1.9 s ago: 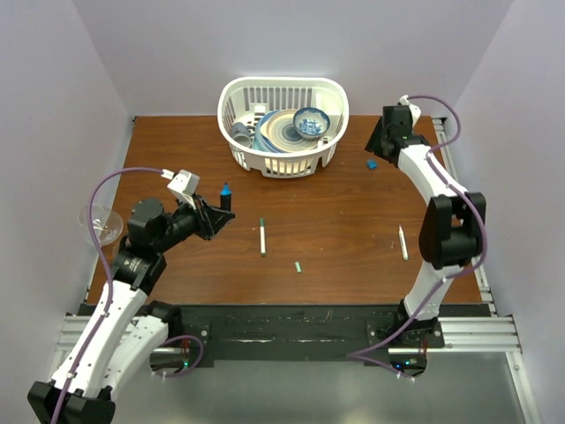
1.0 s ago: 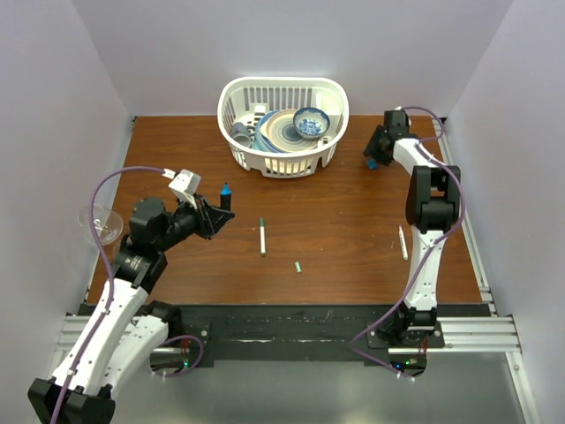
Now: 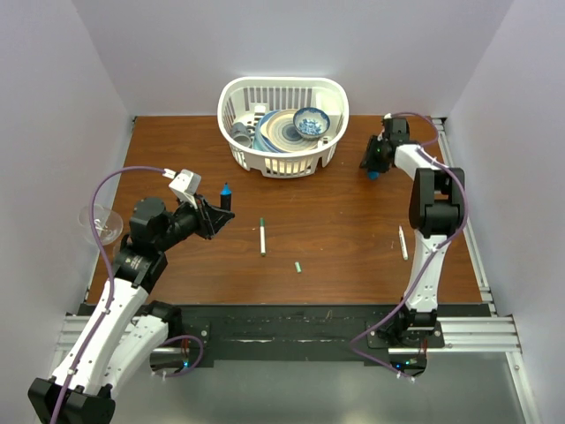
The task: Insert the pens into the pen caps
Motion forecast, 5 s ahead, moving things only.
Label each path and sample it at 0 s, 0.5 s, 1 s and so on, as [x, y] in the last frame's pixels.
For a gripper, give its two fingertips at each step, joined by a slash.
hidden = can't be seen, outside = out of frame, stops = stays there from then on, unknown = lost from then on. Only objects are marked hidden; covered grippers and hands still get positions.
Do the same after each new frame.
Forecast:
black highlighter with blue tip: [225, 200] [225, 200] [225, 200] [225, 200] [225, 200] [226, 200] [231, 208] stops
blue highlighter cap: [373, 174] [375, 178] [376, 177] [376, 177] [376, 177] [374, 182] [341, 195] hidden hidden hidden hidden
robot's right gripper: [362, 166]/[368, 168] [366, 170]/[376, 173] [370, 163]/[385, 166] [371, 171]/[384, 173] [371, 174]/[381, 175] [371, 179]/[377, 179] [340, 193]/[347, 193] [257, 175]/[264, 175] [224, 185]/[231, 184] [221, 178]/[229, 177] [224, 183]/[232, 181]

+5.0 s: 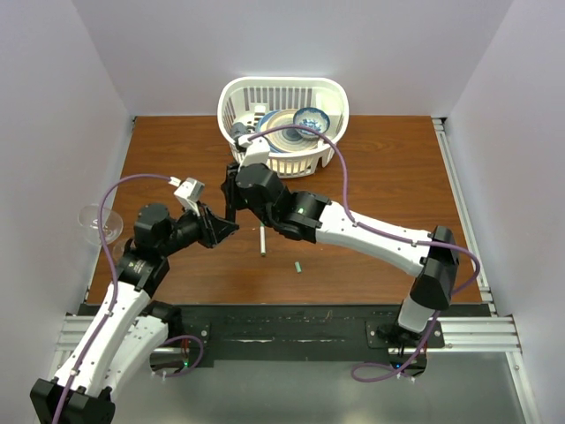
black highlighter with blue tip: [230, 212] [232, 215] [238, 223] [238, 229] [237, 236] [236, 245] [234, 253] [234, 259] [242, 257] [247, 254] [249, 261]
blue highlighter cap: hidden hidden hidden hidden hidden [237, 231] [234, 238] [234, 248] [243, 246] [248, 242] [250, 248]
robot's left gripper: [235, 224]/[237, 224] [237, 227]/[238, 228] [244, 232]/[245, 232] [244, 230]/[245, 231] [243, 237]/[243, 238] [244, 254]/[244, 256] [244, 262]/[243, 264] [243, 263]/[243, 266] [248, 263]/[247, 265] [253, 259]/[252, 260] [254, 266]/[254, 268]
robot's right gripper: [225, 185]/[233, 183] [228, 196]/[236, 195] [233, 203]/[240, 202] [233, 208]/[243, 204] [234, 232]/[255, 214] [240, 234]/[253, 208] [225, 252]/[237, 222] [219, 244]/[222, 236] [230, 242]/[232, 240] [235, 238]/[237, 236] [239, 248]/[241, 245]

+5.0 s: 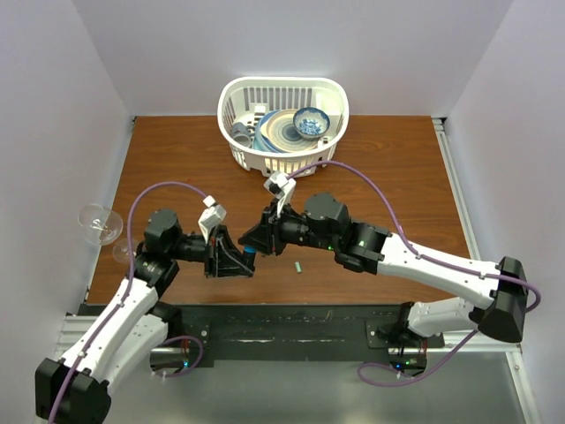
black highlighter with blue tip: [249, 261] [249, 264] [249, 261] [241, 226] [234, 223] [236, 231] [238, 234] stops
blue highlighter cap: [250, 248] [250, 253] [250, 248] [242, 212] [233, 210] [235, 217] hidden hidden [236, 221] stops
white pen: [403, 243] [403, 243] [403, 243] [403, 243] [403, 243] [403, 243] [403, 243] [403, 243] [403, 243] [400, 242] [390, 242]
robot's left gripper: [254, 266]/[254, 268] [254, 271]/[253, 272] [255, 268]/[254, 270] [247, 227]/[248, 228] [233, 238]/[235, 238] [235, 242]/[239, 241] [227, 234]/[248, 231] [232, 229]/[254, 229] [241, 232]/[260, 235] [245, 231]/[263, 235] [250, 230]/[266, 236]
robot's right gripper: [239, 247]/[241, 245] [239, 255]/[240, 253] [238, 247]/[240, 245] [266, 252]/[283, 244] [298, 256]/[319, 250] [306, 256]/[328, 251] [321, 250]/[344, 248] [382, 223]/[403, 234] [392, 234]/[410, 242] [396, 236]/[406, 240] [391, 237]/[393, 237]

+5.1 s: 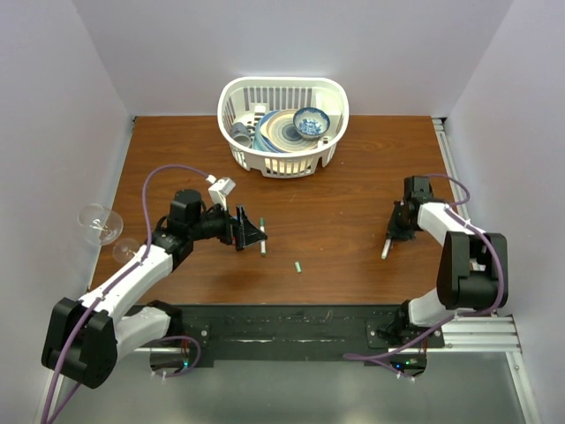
white pen: [388, 242] [330, 235] [301, 226] [280, 228] [274, 226] [264, 219] [251, 214] [245, 217] [243, 216] [240, 216] [234, 211]
small light green pen cap: [298, 267] [298, 267] [298, 267] [298, 267] [298, 267] [298, 267] [298, 267] hidden hidden [290, 254] [289, 252]
robot's left gripper: [250, 230]/[266, 236] [255, 226]/[268, 228] [272, 225]/[277, 230] [278, 231]/[280, 236] [279, 238]/[280, 239] [274, 233]/[275, 233] [254, 227]/[254, 227] [247, 229]/[248, 229] [245, 228]/[246, 228] [244, 227]/[245, 227] [238, 222]/[238, 222]
robot's right gripper: [388, 237]/[390, 238] [328, 227]/[330, 227] [299, 219]/[301, 219] [281, 220]/[282, 220] [273, 218]/[274, 219] [276, 224]/[285, 225] [293, 262]/[294, 262] [296, 274]/[297, 274] [296, 271]/[297, 271] [300, 258]/[302, 258] [289, 242]/[298, 243]

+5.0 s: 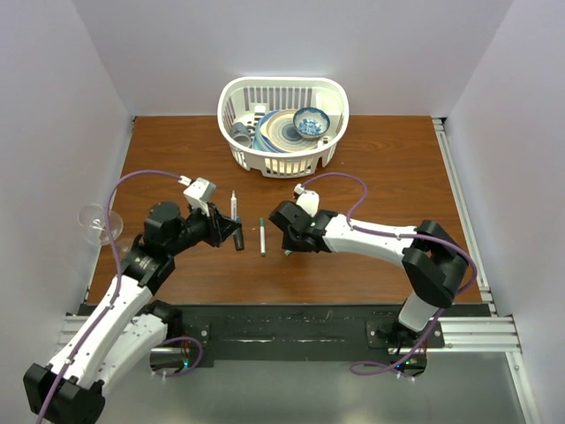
white pen: [234, 211] [226, 209] [224, 209] [223, 209] [224, 209] [229, 213] [239, 222] [248, 231] [254, 235] stops
small light green pen cap: [289, 252] [288, 252] [289, 253] hidden hidden hidden hidden hidden [278, 212] [273, 211] [268, 210]
robot's left gripper: [238, 222]/[239, 222] [231, 220]/[231, 220] [229, 220]/[230, 220] [228, 219]/[229, 219] [228, 219]/[228, 219] [234, 223]/[235, 223] [246, 235]/[247, 235] [253, 245]/[254, 245] [261, 245]/[261, 246] stops
robot's right gripper: [289, 242]/[298, 243] [289, 247]/[298, 251] [288, 248]/[295, 252] [292, 249]/[296, 251] [292, 250]/[295, 250] [295, 254]/[298, 254] [301, 254]/[303, 253] [291, 232]/[293, 232] [277, 210]/[279, 210] [267, 197]/[269, 198] [261, 202]/[263, 202]

